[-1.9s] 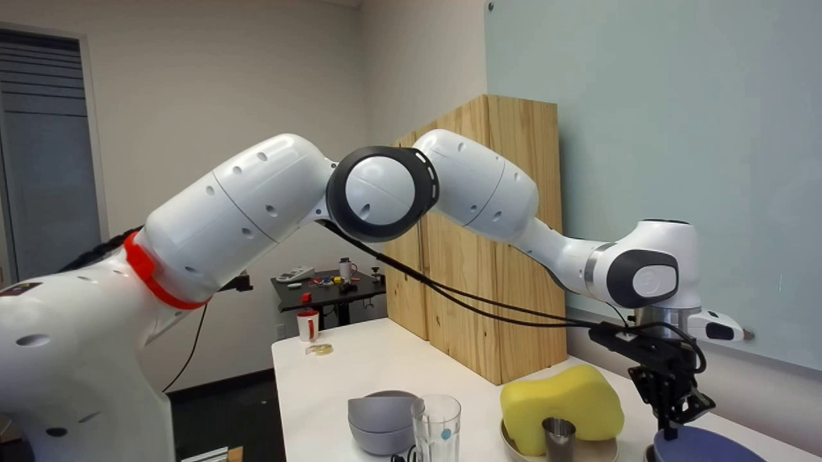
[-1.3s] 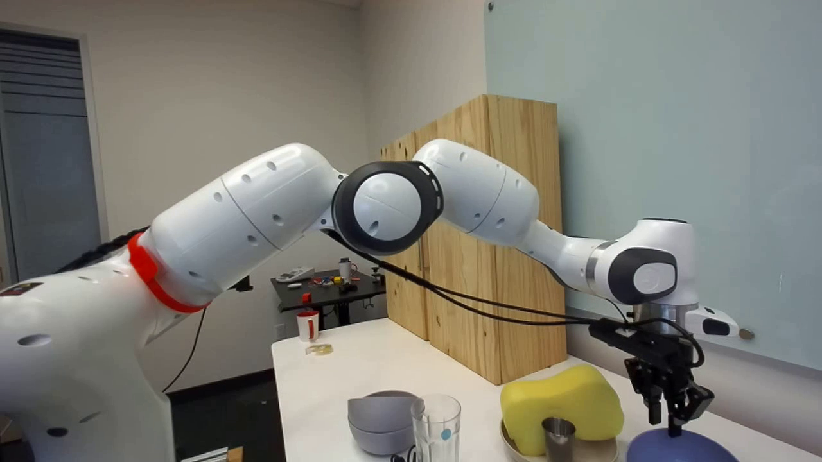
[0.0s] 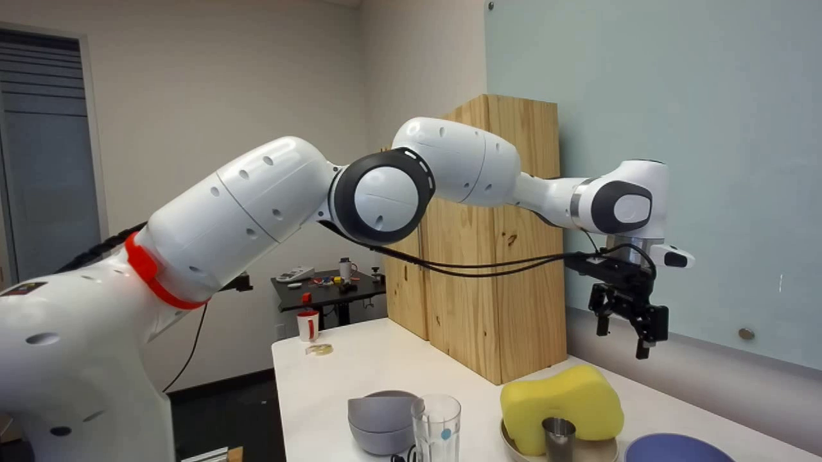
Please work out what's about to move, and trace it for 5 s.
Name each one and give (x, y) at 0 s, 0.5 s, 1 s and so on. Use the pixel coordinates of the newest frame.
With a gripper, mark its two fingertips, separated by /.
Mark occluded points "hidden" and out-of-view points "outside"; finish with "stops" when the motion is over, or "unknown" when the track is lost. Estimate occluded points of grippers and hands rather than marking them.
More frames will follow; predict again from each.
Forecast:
gripper: (641, 359)/(604, 338) (619, 340)/(588, 319) (581, 331)/(556, 311) (575, 350)/(550, 328) (560, 400)/(535, 371) (568, 412)/(538, 380) (581, 405)/(548, 376) (581, 389)/(547, 363) (573, 387)/(541, 361) (579, 406)/(546, 377) (585, 407)/(552, 378)

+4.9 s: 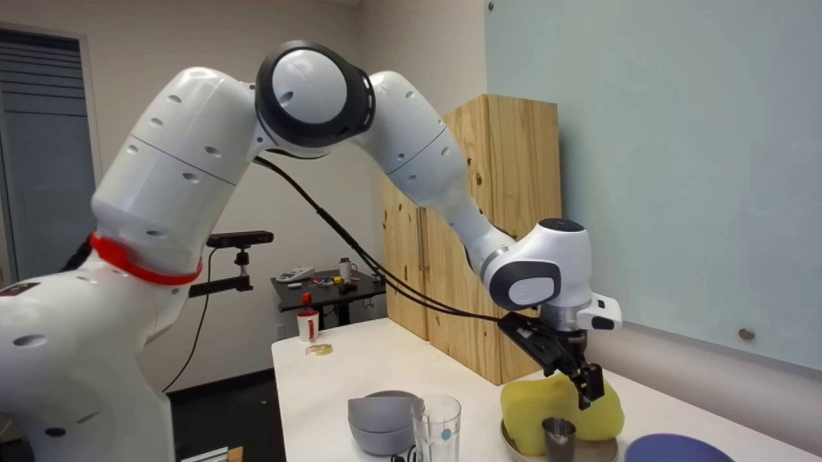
yellow sponge: (561, 409) (562, 409) (563, 409) (564, 409) (573, 410) (580, 407) (585, 376) (596, 325) (626, 301) (651, 341) (675, 415)
shallow beige dish: (559, 440) (559, 440) (560, 440) (560, 440) (567, 439) (573, 437) stops
gripper: (584, 406)/(550, 377) (588, 410)/(555, 381) (579, 408)/(558, 389) (567, 396)/(563, 393) (572, 398)/(570, 396) (581, 392)/(579, 391) (585, 363)/(583, 361) (595, 306)/(593, 305) (627, 274)/(625, 273) (646, 311)/(643, 310) (669, 384)/(667, 381)

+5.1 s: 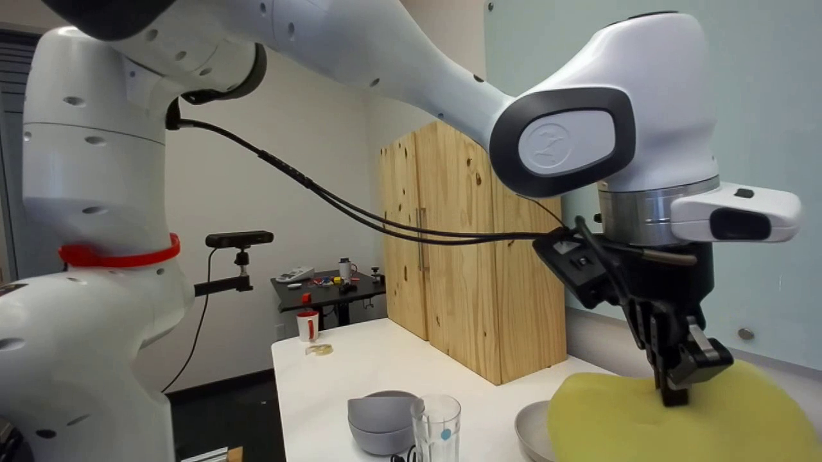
yellow sponge: (681, 436) (717, 458) hidden hidden hidden hidden hidden hidden hidden hidden hidden
gripper: (677, 404)/(674, 401) outside outside outside outside outside outside outside outside outside outside

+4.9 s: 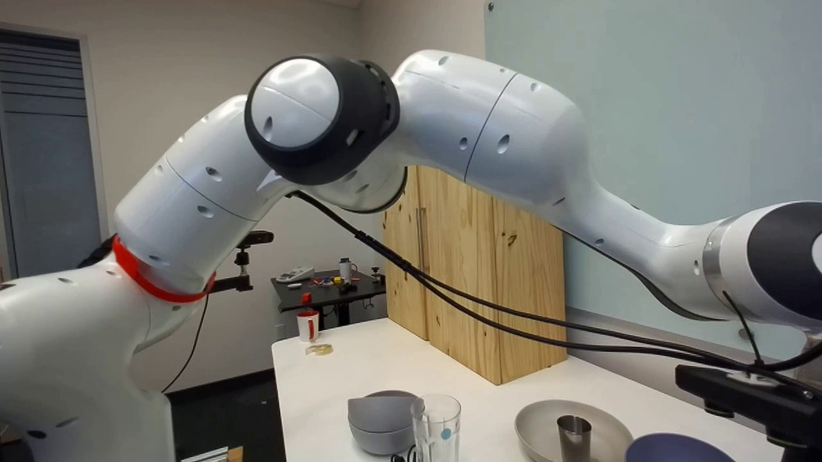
gripper: outside outside outside outside outside outside outside outside/(647, 452) outside/(652, 436) (759, 434)/(706, 405) (745, 349)/(696, 333)

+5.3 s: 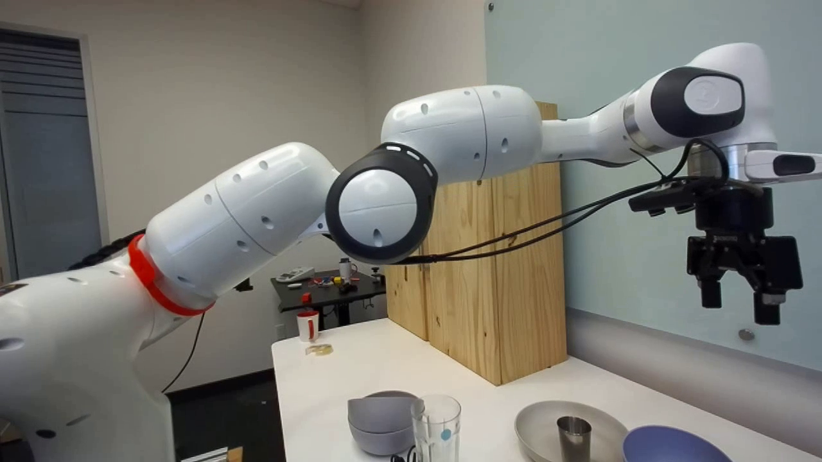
gripper: (768, 324)/(715, 309) (805, 334)/(746, 312) (777, 356)/(740, 336) (717, 343)/(712, 340) (690, 322)/(690, 321) (692, 318)/(682, 313) (695, 317)/(679, 308) (657, 301)/(633, 288) (613, 287)/(608, 284) (594, 276)/(594, 276) (590, 269)/(590, 269)

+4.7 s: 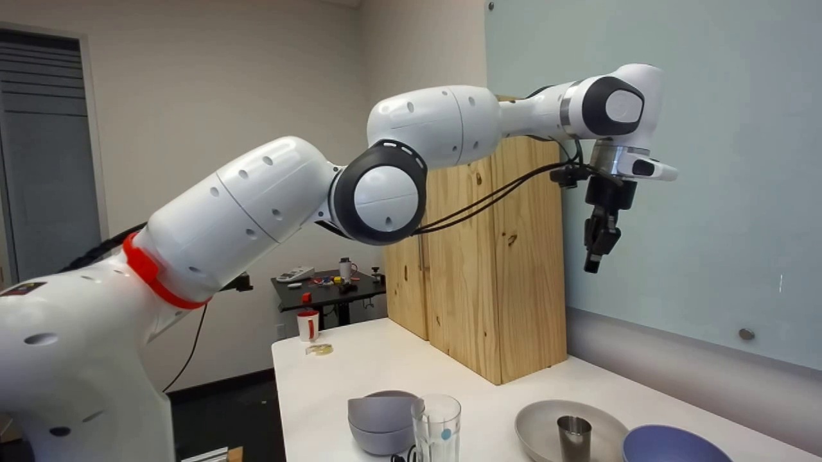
gripper: (591, 273)/(591, 273) (589, 268)/(589, 268) (589, 270)/(589, 270) (559, 268)/(559, 268) (587, 286)/(587, 286) (671, 285)/(671, 286) (643, 291)/(643, 291) (584, 306)/(584, 306) (533, 344)/(533, 344) (512, 458)/(512, 458) outside

